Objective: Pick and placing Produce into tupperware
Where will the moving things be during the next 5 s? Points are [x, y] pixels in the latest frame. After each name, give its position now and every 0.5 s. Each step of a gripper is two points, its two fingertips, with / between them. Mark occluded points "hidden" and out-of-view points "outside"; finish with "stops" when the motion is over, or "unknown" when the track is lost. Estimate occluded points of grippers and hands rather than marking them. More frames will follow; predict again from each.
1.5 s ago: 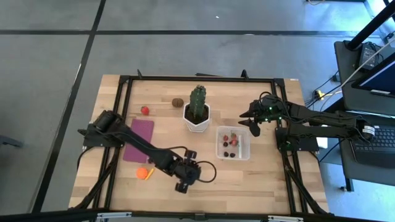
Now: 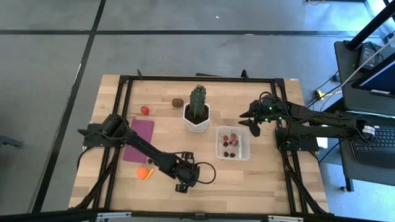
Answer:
robot's left gripper: [193, 172]/[192, 175] [193, 172]/[193, 174] [193, 172]/[192, 176] [192, 170]/[191, 177] [193, 170]/[192, 177] [193, 170]/[192, 178] [192, 171]/[192, 177] [192, 172]/[191, 176] [192, 173]/[192, 174] [199, 165]/[199, 166] [202, 159]/[202, 160]

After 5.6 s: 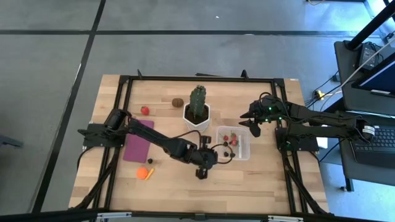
robot's left gripper: [215, 155]/[215, 156] [226, 143]/[226, 144] [225, 144]/[225, 147] [225, 144]/[225, 147] [220, 138]/[220, 147] [201, 133]/[202, 142] [173, 144]/[176, 151] [159, 150]/[164, 154] [148, 153]/[156, 157] [146, 155]/[155, 162] [149, 157]/[157, 163]

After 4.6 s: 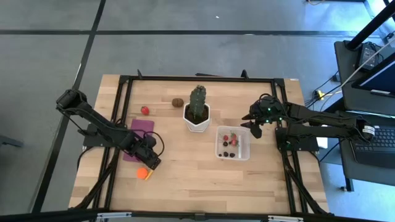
dark berry: hidden hidden hidden hidden hidden hidden hidden hidden hidden [204, 147] [222, 142]
robot's left gripper: [147, 156]/[155, 162] [148, 156]/[156, 163] [147, 157]/[154, 164] [147, 158]/[153, 163] [148, 158]/[152, 162] [149, 159]/[152, 162] [149, 159]/[151, 161] [151, 159]/[153, 162] [172, 155]/[173, 158] [206, 141]/[206, 145] [226, 141]/[226, 145]

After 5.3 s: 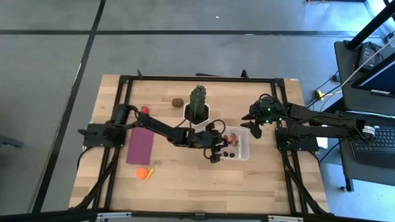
dark berry: [227, 142] [225, 144] [222, 146] stops
robot's left gripper: [227, 141]/[228, 145] [226, 140]/[228, 146] [209, 146]/[209, 152] [205, 151]/[204, 160] [191, 156]/[191, 168] [158, 162]/[164, 172] [151, 165]/[158, 173] [152, 165]/[158, 172] [152, 167]/[158, 173] stops

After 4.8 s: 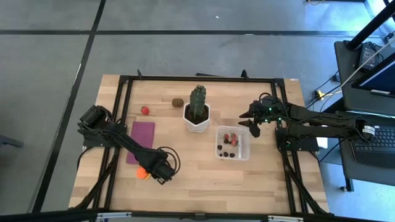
yellow baby corn: [149, 174] [150, 174] [150, 174] [150, 175] [152, 173] [154, 171] hidden hidden hidden hidden [226, 149]
robot's left gripper: [153, 169]/[156, 172] [154, 169]/[156, 171] [153, 168]/[157, 172] [153, 169]/[157, 173] [155, 169]/[157, 171] [170, 165]/[170, 166] [212, 153]/[212, 153] [231, 145]/[231, 145] stops

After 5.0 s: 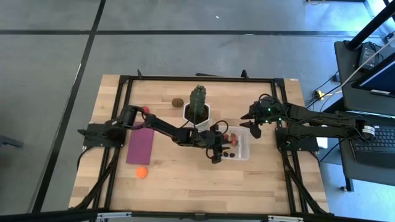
robot's left gripper: [230, 142]/[230, 147] [208, 145]/[209, 151] [171, 155]/[173, 161] [166, 161]/[168, 173] [165, 160]/[168, 176] [155, 160]/[158, 176] [144, 166]/[153, 181] [134, 165]/[146, 177] stops

